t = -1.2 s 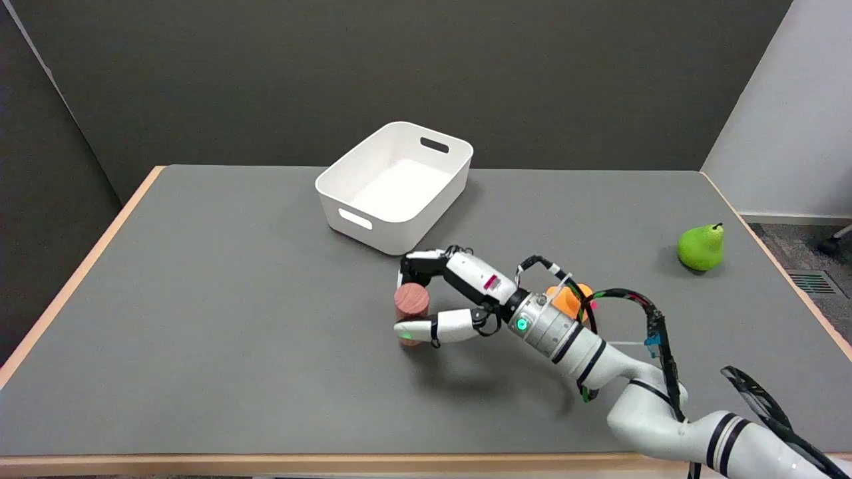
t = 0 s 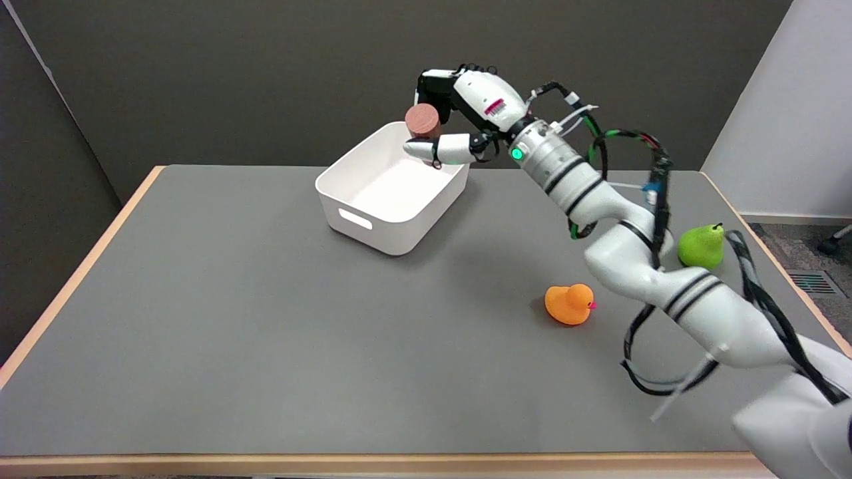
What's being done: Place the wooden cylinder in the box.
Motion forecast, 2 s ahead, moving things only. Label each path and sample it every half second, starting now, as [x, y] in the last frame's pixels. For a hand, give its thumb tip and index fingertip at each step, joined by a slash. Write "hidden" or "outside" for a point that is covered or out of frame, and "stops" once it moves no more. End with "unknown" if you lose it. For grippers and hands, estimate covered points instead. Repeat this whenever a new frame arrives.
wooden cylinder: [426, 134] [412, 144] [401, 160] [406, 200] [406, 209]
robot hand: [406, 146]/[417, 108] [391, 153]/[402, 119] [381, 167]/[393, 136] [396, 192]/[398, 169] [398, 185]/[394, 162]

